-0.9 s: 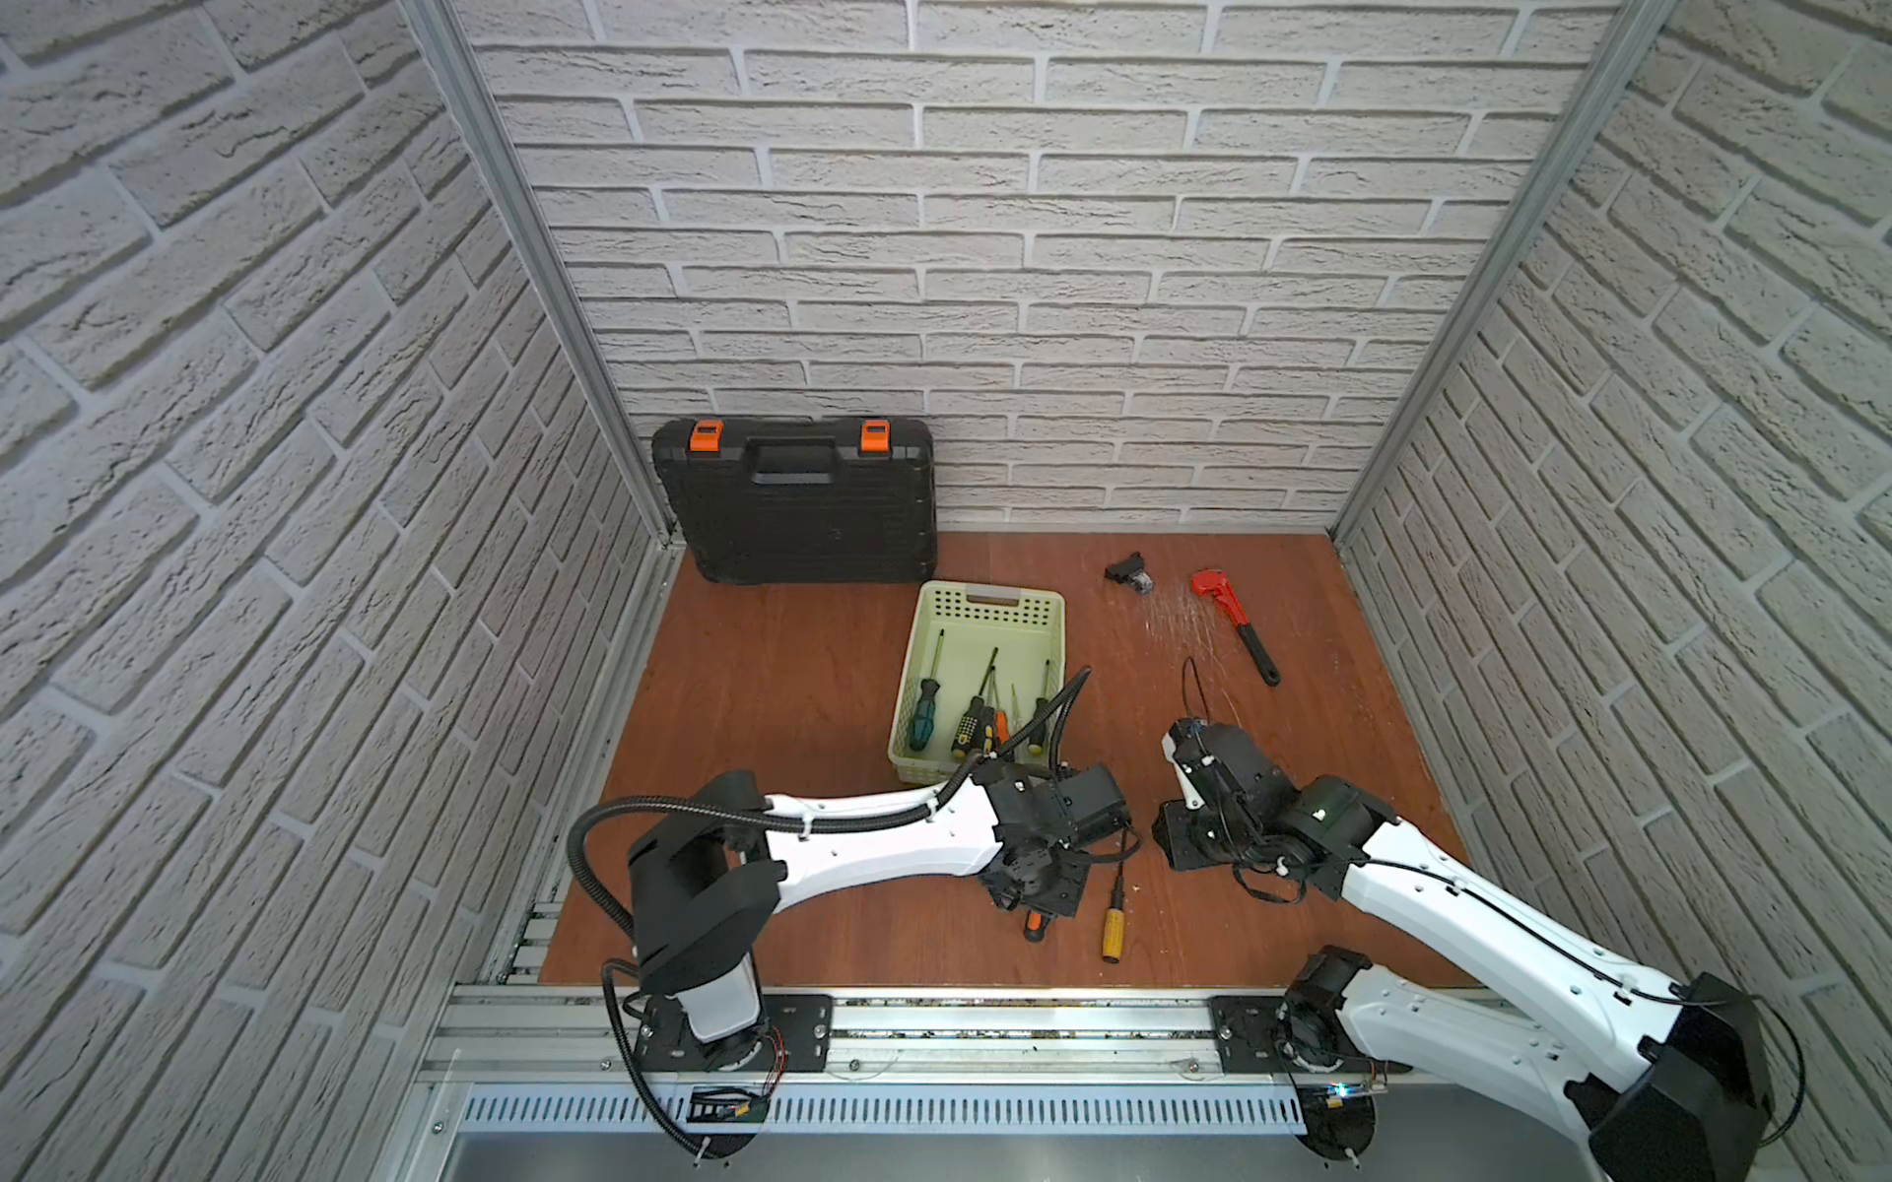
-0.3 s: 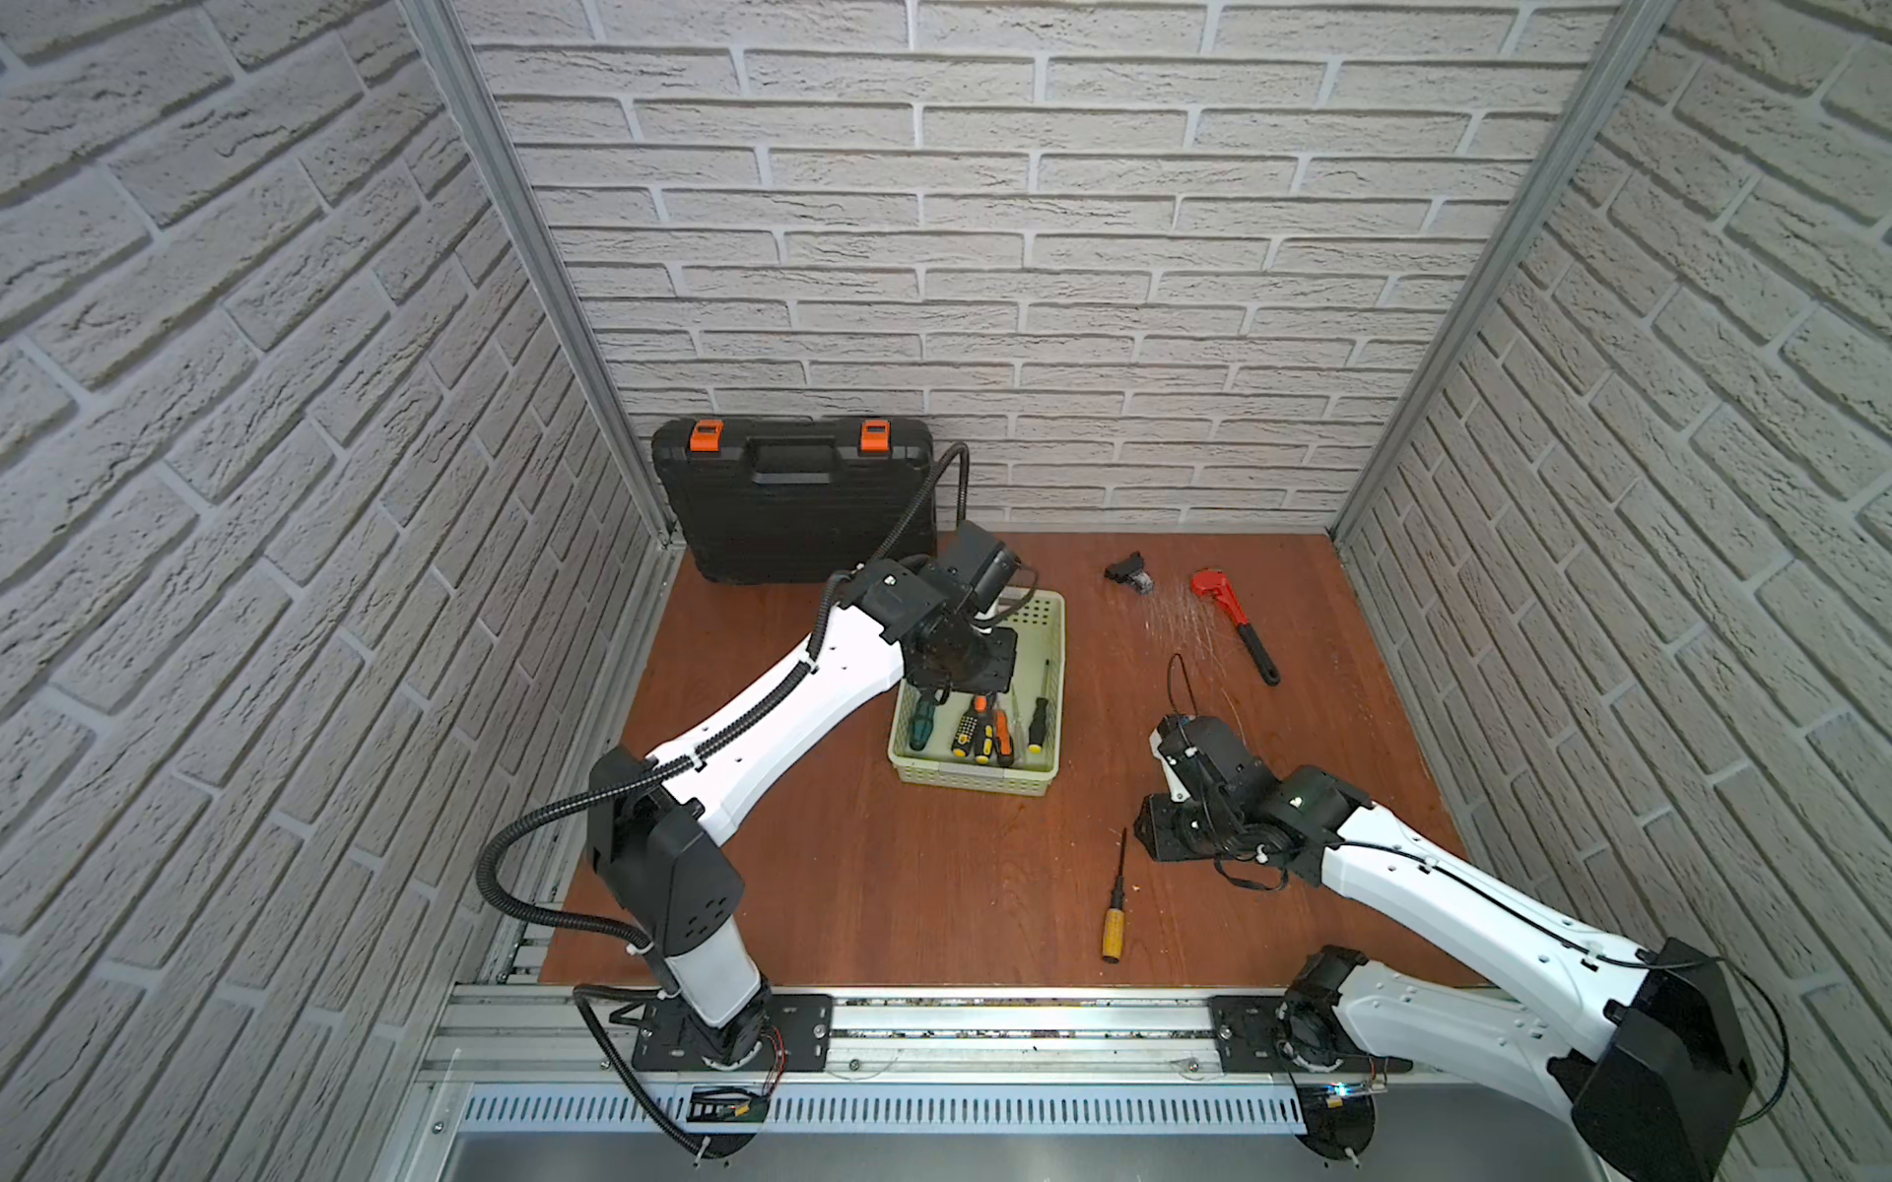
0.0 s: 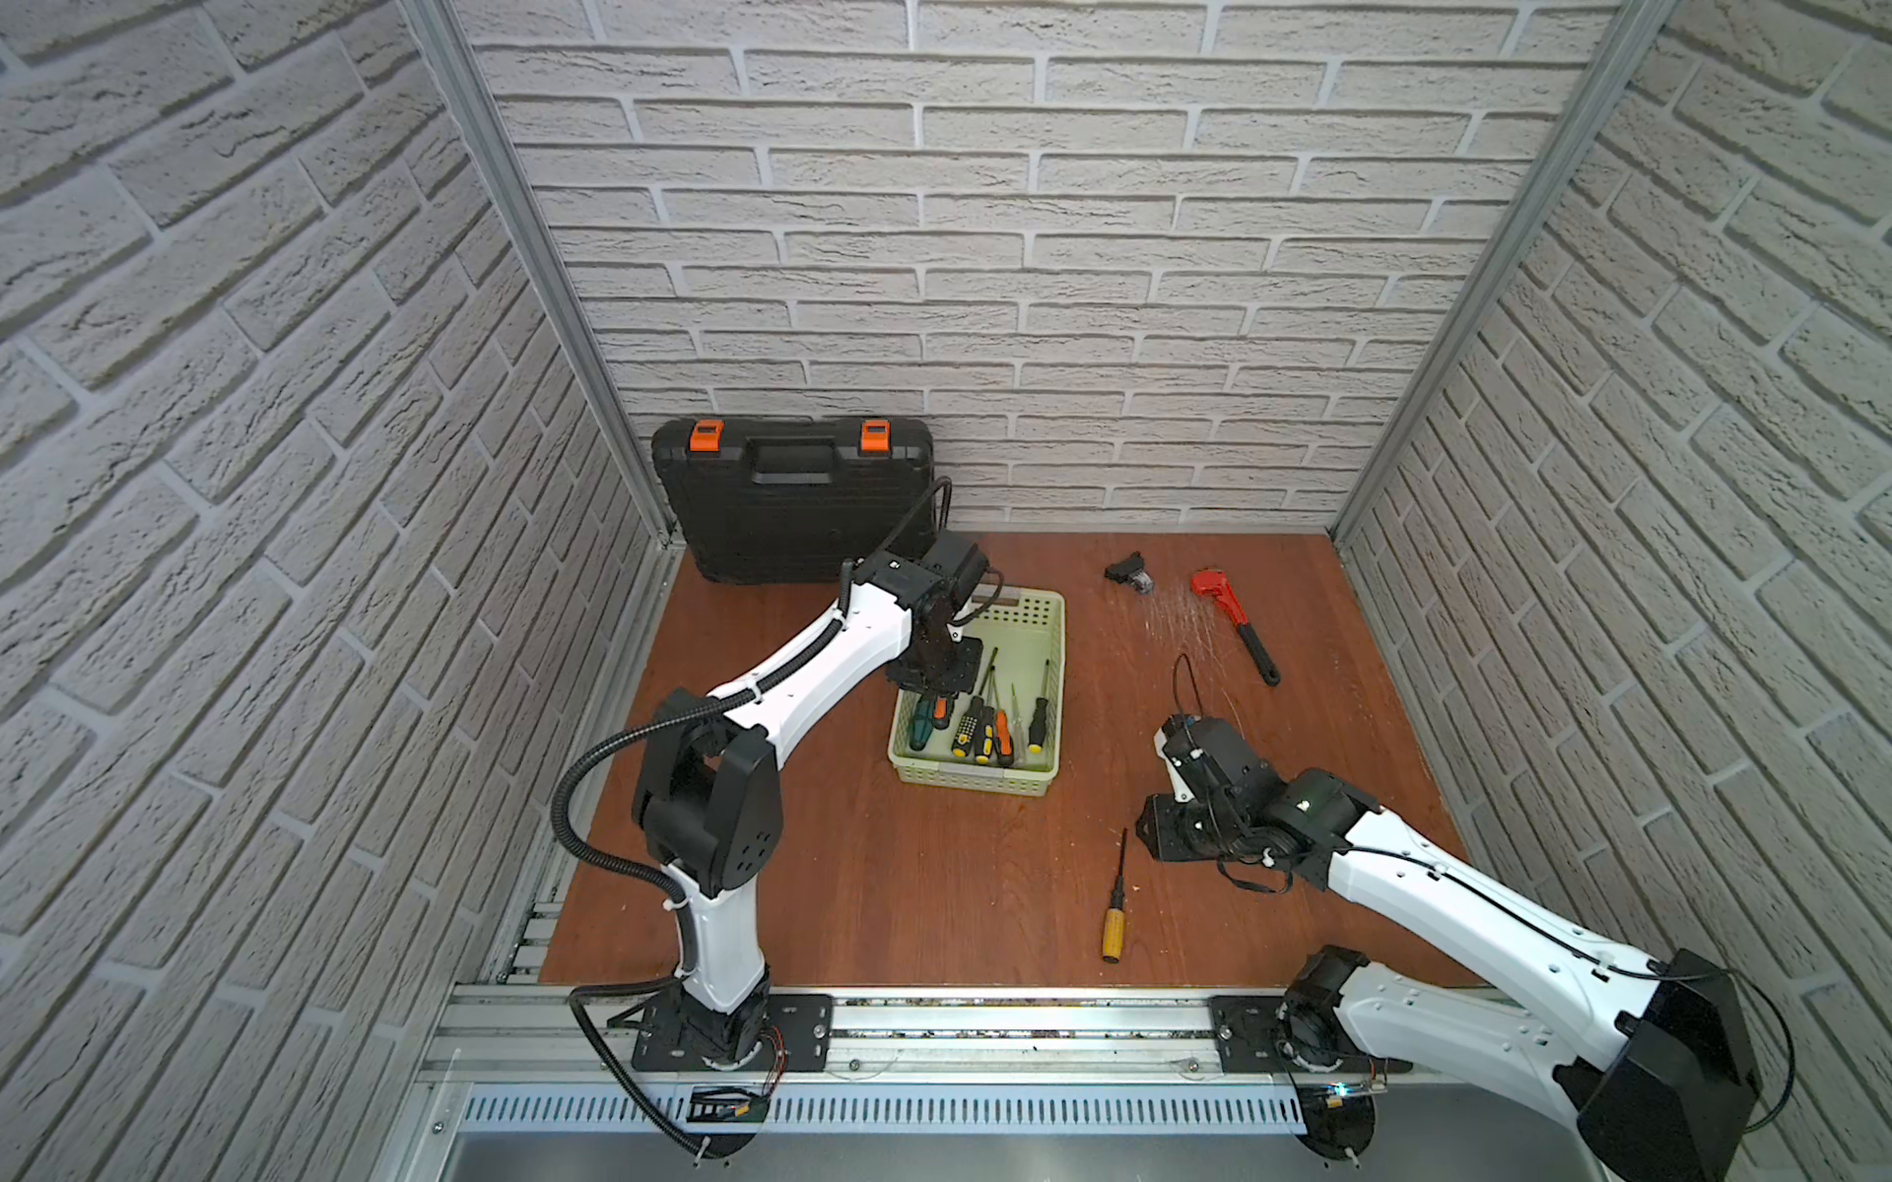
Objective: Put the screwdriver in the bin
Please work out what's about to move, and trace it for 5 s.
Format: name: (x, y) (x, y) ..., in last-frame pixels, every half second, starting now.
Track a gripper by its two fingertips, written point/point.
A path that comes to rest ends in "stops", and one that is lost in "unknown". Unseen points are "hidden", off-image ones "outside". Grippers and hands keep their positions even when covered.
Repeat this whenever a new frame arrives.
yellow-handled screwdriver: (1115, 898) (1115, 898) (1115, 898) (1115, 898) (1115, 898) (1115, 898) (1126, 898) (1076, 736) (963, 711) (940, 706) (940, 706)
robot's left gripper: (945, 692)/(958, 693) (940, 721)/(952, 722) (937, 722)/(962, 725) (942, 687)/(971, 688) (925, 753)/(961, 752) (895, 749)/(933, 745) (881, 744)/(919, 737) (859, 738)/(897, 729) (829, 763)/(869, 751) (820, 775)/(860, 762) (815, 775)/(855, 762)
robot's right gripper: (1139, 823)/(1166, 823) (1128, 831)/(1155, 830) (1118, 826)/(1145, 825) (1120, 835)/(1150, 834) (1104, 894)/(1147, 892) (1096, 914)/(1130, 911) (1117, 907)/(1131, 907) (1057, 729)/(1070, 730) (933, 706)/(944, 708) stops

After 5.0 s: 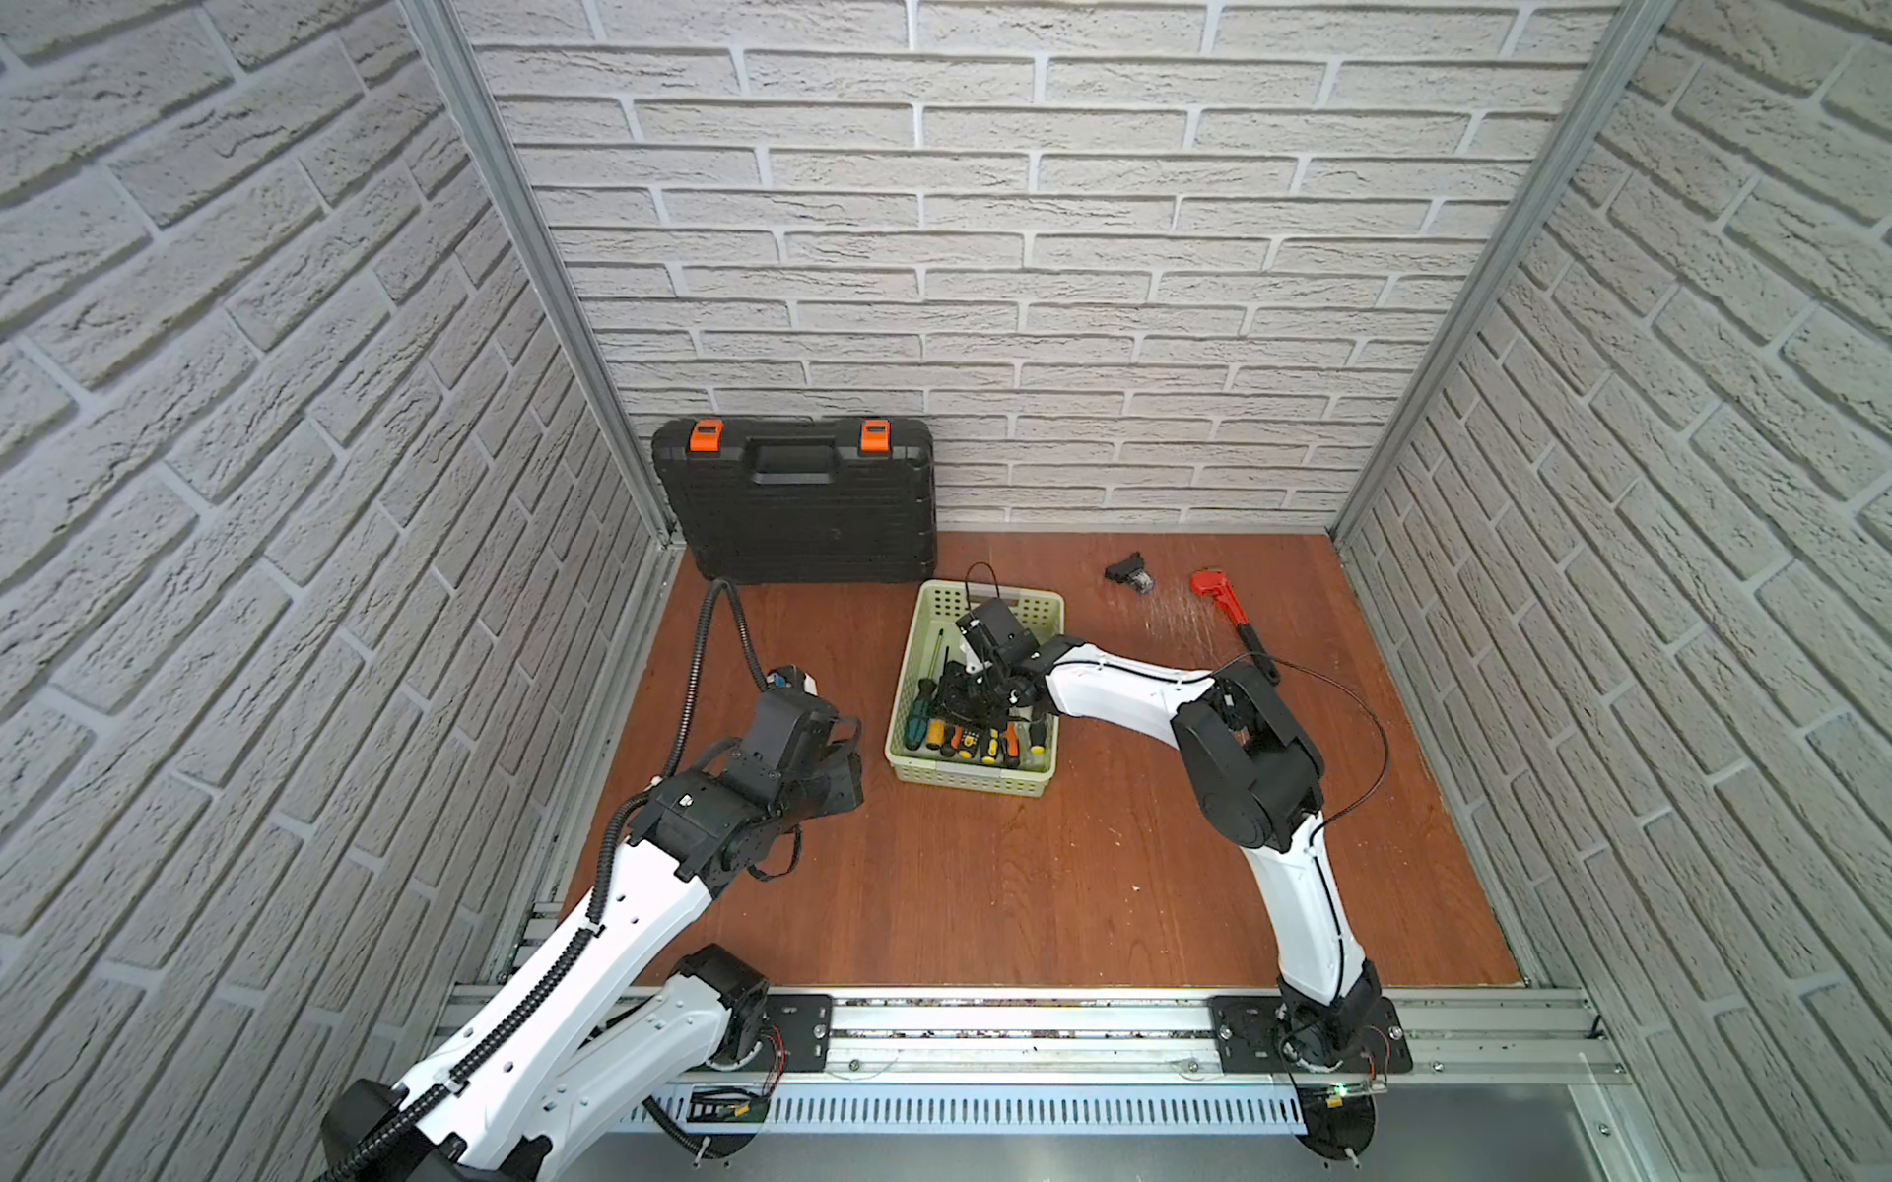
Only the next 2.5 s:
robot's left gripper: (815, 775)/(855, 762) (797, 767)/(871, 744) (756, 704)/(831, 685) (707, 718)/(778, 700) stops
robot's right gripper: (928, 707)/(937, 711) (926, 687)/(957, 695) (1047, 606)/(1119, 588) (1200, 682)/(1275, 677) (1187, 697)/(1255, 695) (1182, 689)/(1248, 685)

